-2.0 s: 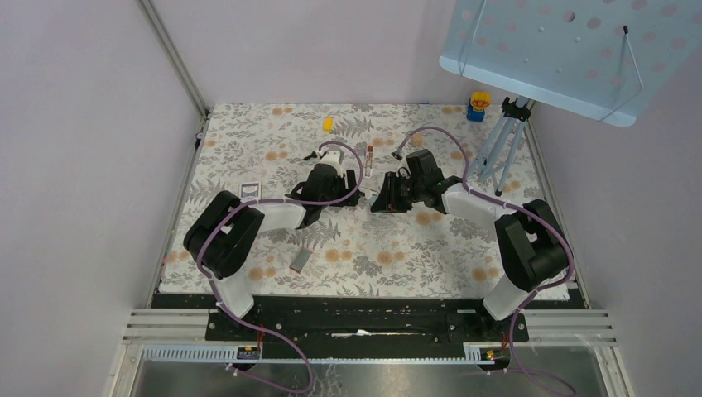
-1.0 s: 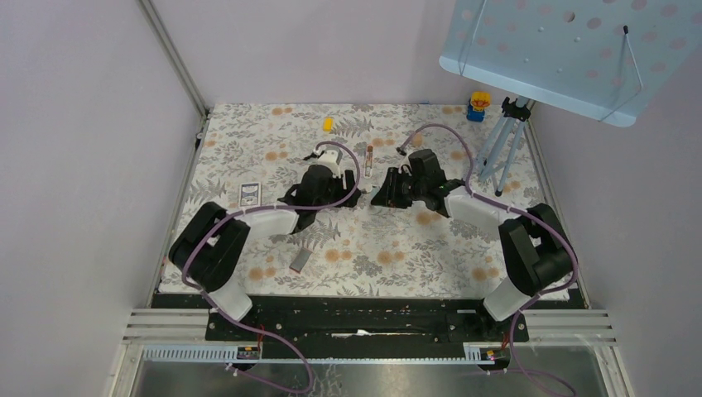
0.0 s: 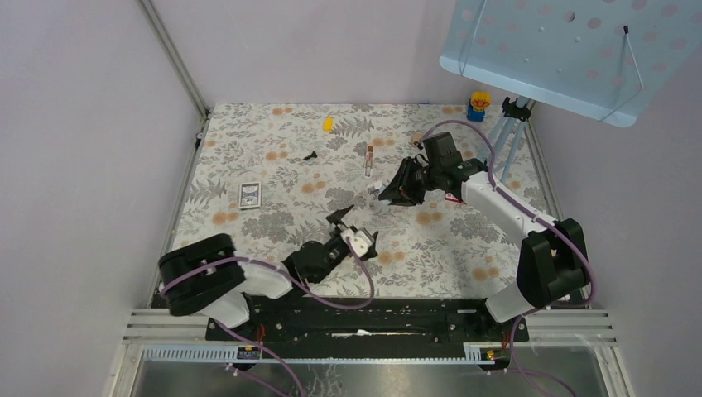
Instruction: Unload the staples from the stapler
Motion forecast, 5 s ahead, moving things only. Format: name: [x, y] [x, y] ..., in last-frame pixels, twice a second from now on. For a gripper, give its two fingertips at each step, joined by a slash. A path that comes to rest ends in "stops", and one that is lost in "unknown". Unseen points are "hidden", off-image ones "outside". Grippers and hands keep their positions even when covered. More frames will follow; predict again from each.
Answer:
small light-blue stapler: [381, 193] [382, 201] [385, 207] [388, 215] [388, 217] [383, 218] [376, 220] hidden hidden hidden hidden
robot's left gripper: [354, 204]/[377, 229] [373, 196]/[387, 213] [374, 196]/[385, 210] [373, 194]/[383, 208] [375, 196]/[380, 202] [373, 197]/[378, 203] [358, 202]/[365, 207] [327, 156]/[337, 157] [336, 182]/[344, 182] [336, 179]/[344, 179] [347, 178]/[355, 178]
robot's right gripper: [380, 198]/[385, 201] [381, 205]/[386, 208] [385, 212]/[390, 215] [387, 220]/[391, 222] [386, 223]/[390, 226] [386, 218]/[394, 223] [398, 191]/[412, 197] [406, 198]/[422, 203] [413, 202]/[429, 207] [415, 205]/[432, 210] [415, 210]/[432, 215]

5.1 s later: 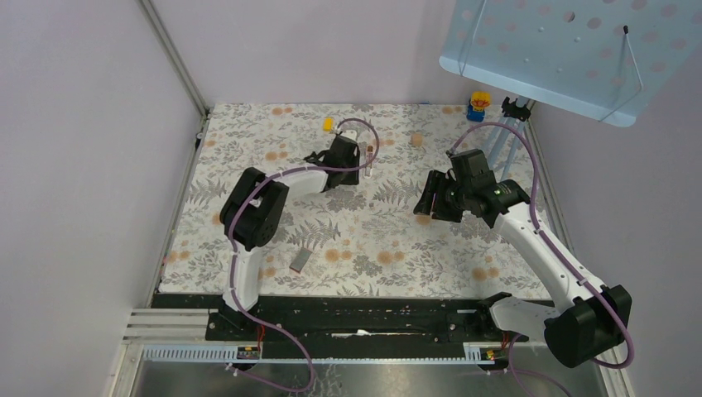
robot's left gripper: [350, 176]/[357, 177] [349, 174]/[361, 175] [348, 174]/[360, 174] [349, 172]/[357, 172] [351, 167]/[358, 167] [345, 169]/[359, 169] [334, 152]/[352, 150] [306, 191]/[326, 186] [301, 203]/[323, 197] [282, 233]/[309, 217] [279, 266]/[304, 244]
robot's right gripper: [415, 210]/[432, 215] [415, 212]/[432, 216] [415, 212]/[432, 216] [415, 213]/[432, 217] [415, 213]/[432, 217] [416, 213]/[433, 217] [415, 203]/[432, 208] [417, 182]/[436, 188] [414, 190]/[433, 195] [402, 205]/[419, 208] [374, 217]/[390, 217]

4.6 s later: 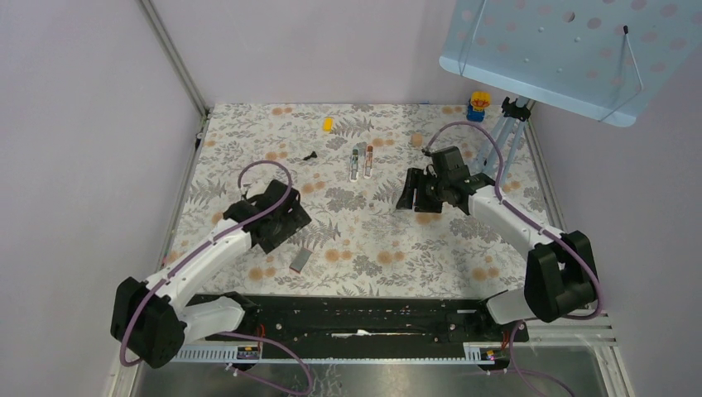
grey staple tray: [301, 259] [301, 259] [301, 259] [301, 259] [301, 259] [301, 259] [301, 259] [310, 246] [331, 225] [337, 218] [337, 218]
robot's left gripper: [279, 242]/[305, 222] [284, 270]/[308, 248] [293, 268]/[314, 243] [292, 272]/[310, 246] [292, 274]/[309, 248] [291, 274]/[309, 250] [292, 273]/[307, 253] [300, 257]/[318, 241] [320, 228]/[342, 220] [321, 219]/[348, 214] [312, 199]/[341, 190]
robot's right gripper: [398, 206]/[414, 208] [372, 218]/[388, 218] [375, 221]/[392, 221] [376, 223]/[393, 223] [376, 224]/[393, 223] [377, 224]/[394, 223] [379, 226]/[397, 225] [386, 213]/[405, 212] [405, 202]/[425, 204] [406, 205]/[426, 206] [400, 199]/[418, 202]

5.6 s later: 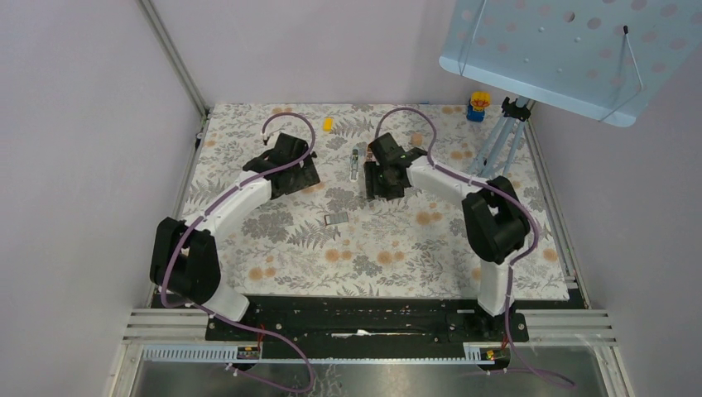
robot's right gripper: [369, 199]/[386, 198] [366, 203]/[379, 202] [371, 205]/[375, 204] [374, 207]/[377, 206] [379, 215]/[381, 214] [381, 219]/[387, 217] [383, 225]/[394, 222] [363, 179]/[379, 178] [373, 207]/[386, 205] [357, 192]/[368, 191] [356, 187]/[361, 186]

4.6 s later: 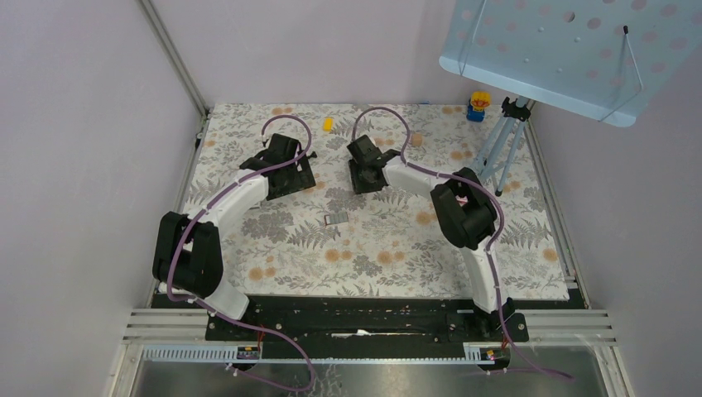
robot's right gripper: [357, 192]/[367, 190] [357, 187]/[360, 187] [364, 203]/[365, 202] [366, 222]/[368, 221] [363, 234]/[365, 233] [356, 219]/[361, 217] [368, 214]/[385, 215] [364, 226]/[381, 228] [367, 232]/[379, 233] [369, 235]/[373, 236] [370, 235]/[373, 235]

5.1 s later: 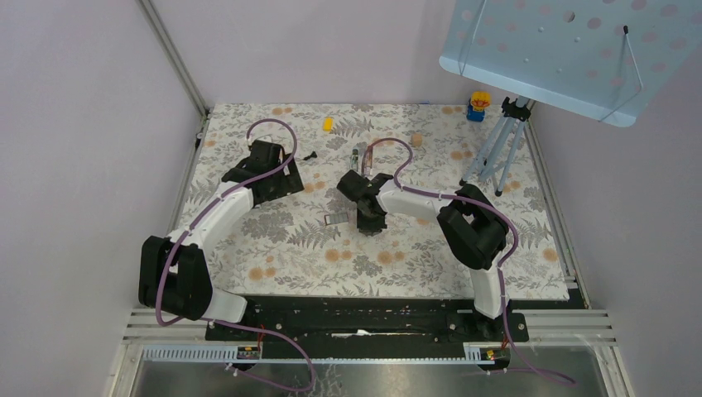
robot's right gripper: [369, 233]/[372, 233] [360, 219]/[362, 219] [347, 215]/[350, 215] [339, 214]/[343, 214] [341, 217]/[346, 216] [341, 213]/[348, 212] [368, 201]/[383, 200] [382, 206]/[387, 206] [391, 207]/[391, 207] [388, 214]/[388, 214] [382, 215]/[382, 215]

